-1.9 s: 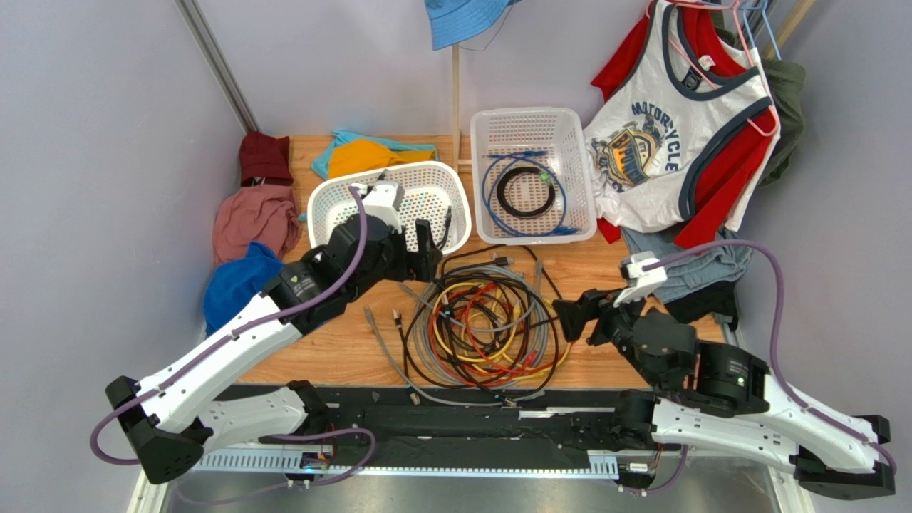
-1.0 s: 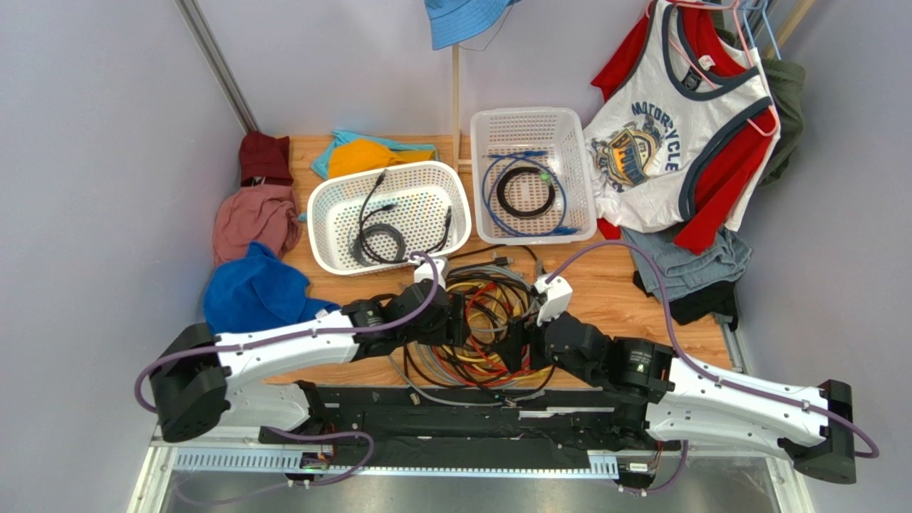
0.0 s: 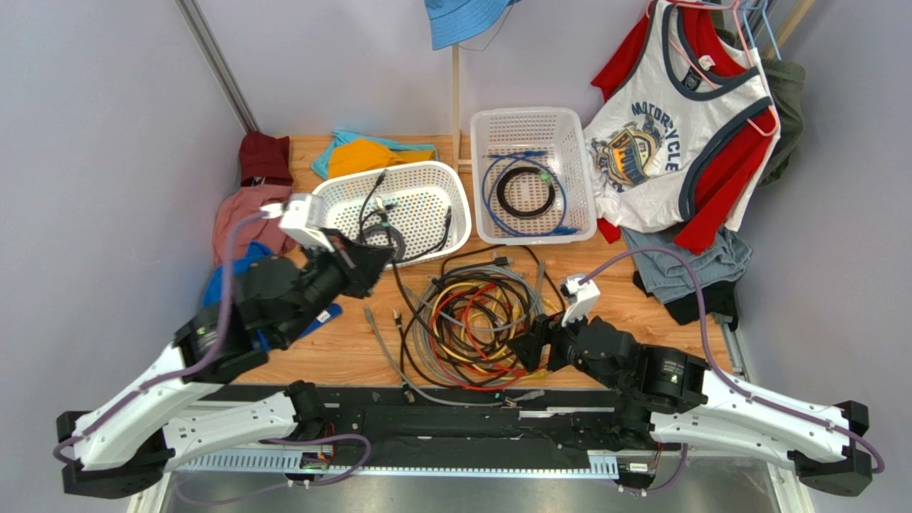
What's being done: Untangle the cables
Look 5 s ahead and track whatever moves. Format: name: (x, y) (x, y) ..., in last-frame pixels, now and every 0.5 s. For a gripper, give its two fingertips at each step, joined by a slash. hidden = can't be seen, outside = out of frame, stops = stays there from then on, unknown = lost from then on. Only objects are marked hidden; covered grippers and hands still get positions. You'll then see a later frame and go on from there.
black network cable: (462, 306) (445, 288) (399, 258) (401, 251) (409, 256) (430, 276) (474, 308) (503, 339) (505, 342) (503, 346) (490, 310)
short gray cable: (449, 359) (449, 359) (450, 359) (450, 359) (451, 359) (462, 354) (473, 349) stops
robot's left gripper: (397, 249)/(397, 249) (364, 222)/(364, 222) (280, 157)/(280, 157) (305, 136)/(305, 136) (310, 149)/(310, 149) (360, 223)/(360, 223) (396, 267)/(421, 270) (389, 283)/(427, 287) (450, 279)/(474, 303) (491, 296)/(493, 298) (464, 263)/(464, 263)
robot's right gripper: (509, 343)/(535, 332) (533, 332)/(555, 320) (507, 337)/(535, 324) (468, 311)/(501, 296) (449, 252)/(486, 246) (475, 180)/(475, 180) (477, 226)/(478, 226) (498, 244)/(498, 244) (491, 252)/(491, 252) (481, 262)/(481, 262) (493, 284)/(521, 270)

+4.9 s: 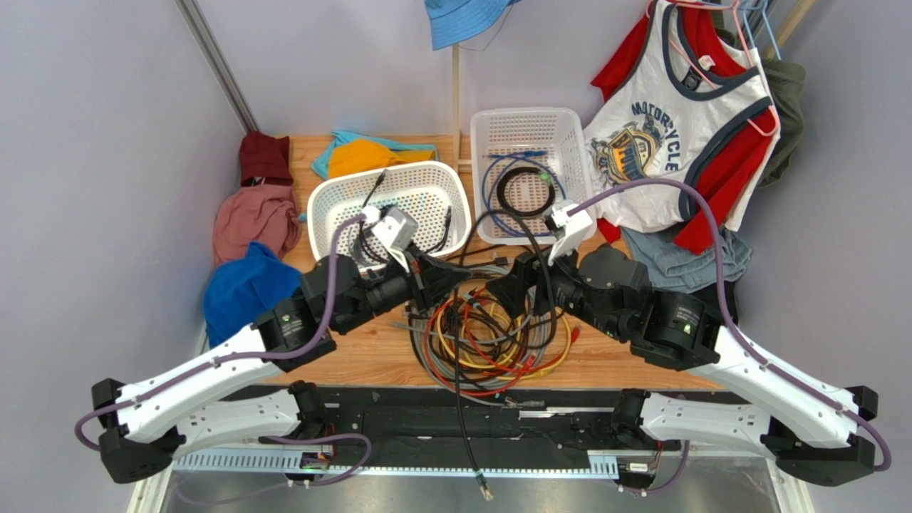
black network cable: (499, 321) (431, 234) (395, 187) (383, 189) (379, 200) stops
robot's left gripper: (469, 269)/(469, 269) (373, 187)/(373, 187) (338, 187)/(338, 187) (325, 168)/(325, 168) (296, 171)/(321, 158) (301, 181)/(337, 161) (408, 273)/(436, 273) (393, 307)/(426, 305) (384, 321)/(415, 317) stops
robot's right gripper: (489, 282)/(516, 267) (535, 286)/(567, 277) (534, 305)/(561, 296) (523, 308)/(548, 299) (521, 308)/(545, 300) (518, 309)/(541, 301) (519, 319)/(541, 313) (494, 343)/(516, 334) (506, 288)/(530, 286) (514, 293)/(526, 292) (516, 259)/(516, 259)

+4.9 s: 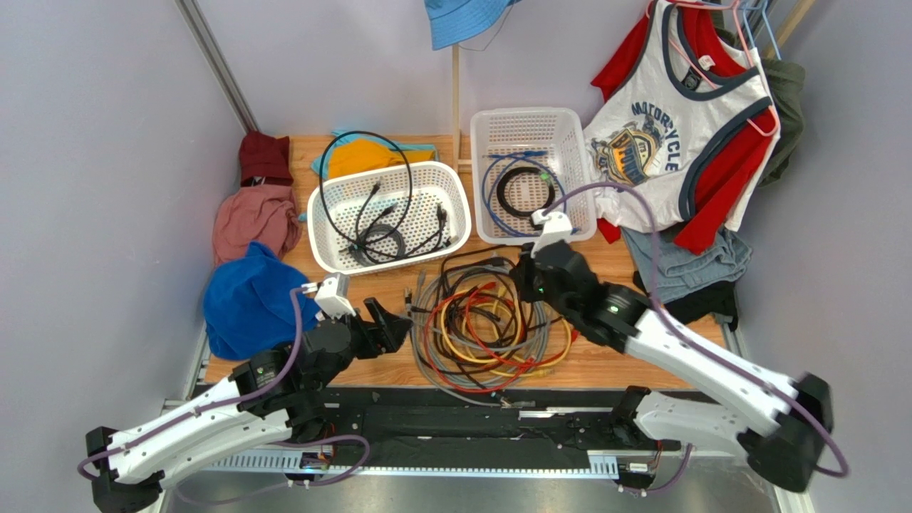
thick black power cord: (489, 311) (506, 299) (506, 310) (506, 311) (502, 297) (492, 291) (498, 305) (501, 297) (504, 294) (504, 288) (559, 221)
red cable: (486, 339) (513, 349) (510, 351) (514, 351) (524, 346) (523, 349) (515, 353) (517, 353) (517, 353) (517, 353) (525, 351)
yellow cable: (496, 329) (514, 345) (512, 346) (514, 346) (523, 342) (522, 342) (512, 351) stops
thin black coiled cable: (483, 323) (499, 329) stops
robot's left gripper: (382, 325)/(411, 320) (379, 318)/(408, 313) (407, 302)/(439, 305) (442, 278)/(472, 284) (434, 215)/(434, 215) (400, 179)/(400, 179) (496, 291)/(496, 291) (491, 263)/(491, 263) (501, 256)/(501, 256) (492, 248)/(504, 257) (398, 243)/(425, 262)
robot's right gripper: (515, 270)/(515, 270) (549, 237)/(549, 237) (537, 260)/(537, 260) (547, 275)/(547, 275) (558, 288)/(558, 288) (542, 275)/(542, 275) (521, 254)/(521, 254) (493, 304)/(500, 296) (481, 311)/(490, 296) (478, 291)/(478, 291) (557, 176)/(558, 176)

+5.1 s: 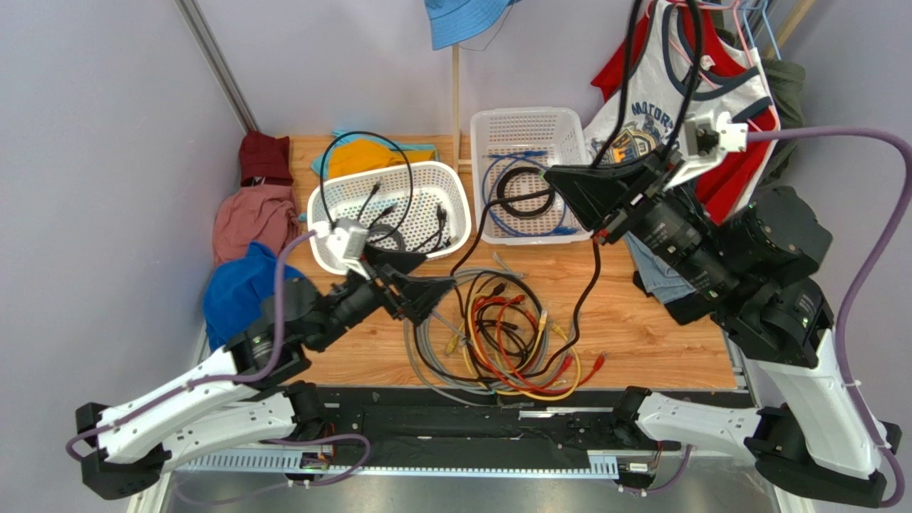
thick black power cord: (577, 200) (575, 192) (591, 192) (593, 192) (578, 192) (572, 197) (570, 197) (562, 232) (484, 240) (439, 216) (405, 185)
red cable: (527, 351) (526, 351) (527, 351) (529, 352) (529, 353) (529, 353) (529, 353) (494, 359) (447, 360) (431, 362) (430, 362)
yellow cable: (516, 349) (516, 349) (516, 350) (516, 351) (516, 353) (519, 353) (519, 353) (488, 356) (453, 361) (443, 366) (442, 366)
short gray cable: (476, 356) (476, 356) (476, 356) (476, 356) (476, 356) (476, 356) (476, 356) (464, 361) (415, 383) (384, 401) (382, 399)
thin black coiled cable: (502, 335) (502, 335) (502, 337) (503, 339) (503, 339) (506, 343) (506, 343) (480, 333) (459, 326) stops
robot's left gripper: (428, 256)/(456, 278) (451, 263)/(475, 292) (485, 269)/(510, 298) (501, 300)/(501, 300) (534, 322)/(539, 360) (566, 319)/(577, 359) (601, 342)/(602, 347) (480, 290)/(480, 290) (429, 251)/(429, 251) (429, 189)/(429, 189) (370, 158)/(370, 158)
robot's right gripper: (549, 167)/(549, 167) (568, 146)/(568, 146) (554, 150)/(554, 150) (585, 158)/(585, 158) (546, 156)/(546, 156) (526, 169)/(526, 169) (521, 182)/(521, 182) (594, 220)/(594, 220) (520, 254)/(520, 254) (490, 233)/(490, 233) (436, 193)/(436, 193)

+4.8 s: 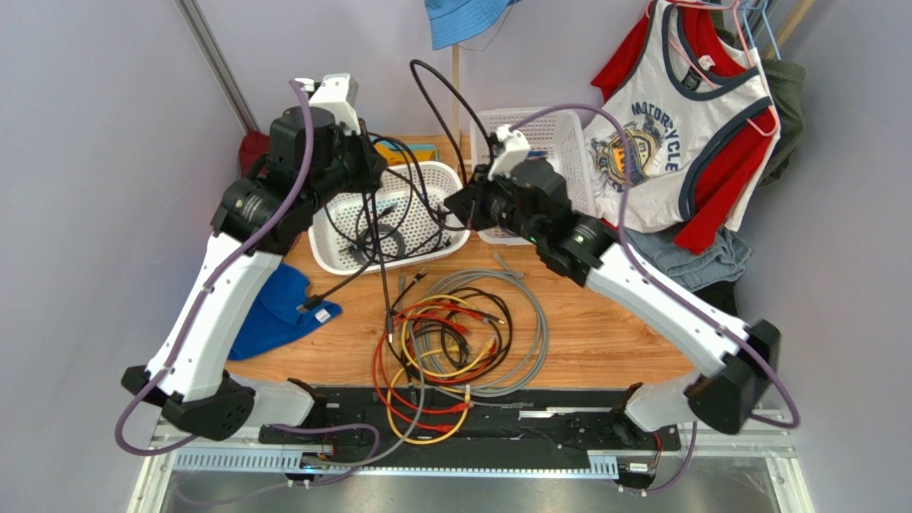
thick black power cord: (410, 192) (397, 175) (391, 171) (394, 183) (392, 173) (389, 164) (384, 175) (384, 183) (388, 187) (388, 202) (389, 206)
robot's left gripper: (383, 160)/(383, 160) (369, 149)/(369, 149) (360, 113)/(360, 113) (363, 142)/(363, 142) (338, 100)/(338, 100) (336, 90)/(336, 90) (329, 116)/(329, 116) (347, 135)/(347, 135) (359, 124)/(359, 124) (364, 162)/(368, 161) (326, 152)/(361, 138)
robot's right gripper: (448, 201)/(448, 201) (418, 188)/(418, 188) (406, 188)/(425, 185) (440, 216)/(457, 213) (447, 219)/(468, 215) (451, 217)/(474, 212) (470, 227)/(489, 221) (477, 236)/(496, 231) (469, 248)/(485, 244) (468, 256)/(482, 253) (472, 260)/(485, 256)

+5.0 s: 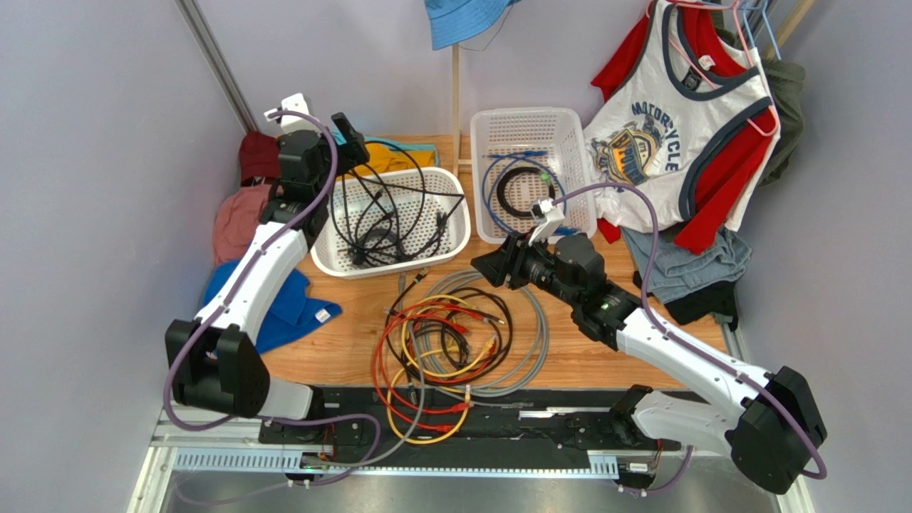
robot's left gripper: (324, 150)/(360, 137) (334, 172)/(358, 162) (338, 182)/(338, 182) (358, 190)/(358, 190) (303, 155)/(334, 139) (326, 216)/(326, 216) (361, 208)/(361, 208) (318, 212)/(318, 212) (332, 259)/(343, 252) (338, 289)/(368, 283) (359, 309)/(386, 304)
robot's right gripper: (472, 260)/(485, 256) (476, 268)/(489, 264) (478, 273)/(491, 269) (478, 277)/(491, 273) (478, 276)/(490, 272) (484, 274)/(496, 270) (492, 279)/(505, 274) (490, 280)/(504, 276) (457, 339)/(475, 325) (466, 314)/(499, 295) (499, 281)/(541, 271)

